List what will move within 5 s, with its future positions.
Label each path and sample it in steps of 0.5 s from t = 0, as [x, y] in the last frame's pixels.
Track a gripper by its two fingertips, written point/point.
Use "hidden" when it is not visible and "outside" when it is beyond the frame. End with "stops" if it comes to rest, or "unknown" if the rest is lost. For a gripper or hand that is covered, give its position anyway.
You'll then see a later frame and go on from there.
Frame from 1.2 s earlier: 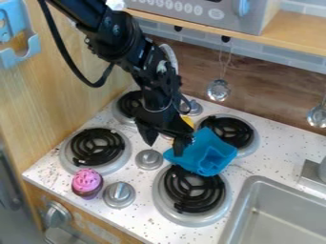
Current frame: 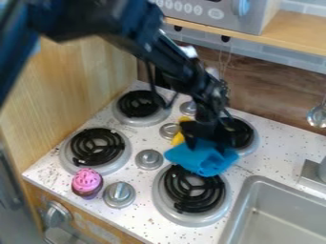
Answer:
blue cloth: [203, 155] [209, 162] [209, 164] [210, 177] [212, 197] [214, 218] [200, 220] [194, 220] stops
black robot gripper: [192, 149]/[221, 153] [199, 156]/[228, 168] [198, 157]/[226, 170] [201, 169]/[229, 185] [206, 190]/[234, 209] [210, 211]/[240, 234] [194, 224]/[225, 242] [178, 215]/[207, 234] [165, 197]/[193, 217] [159, 186]/[187, 204] [158, 178]/[186, 194]

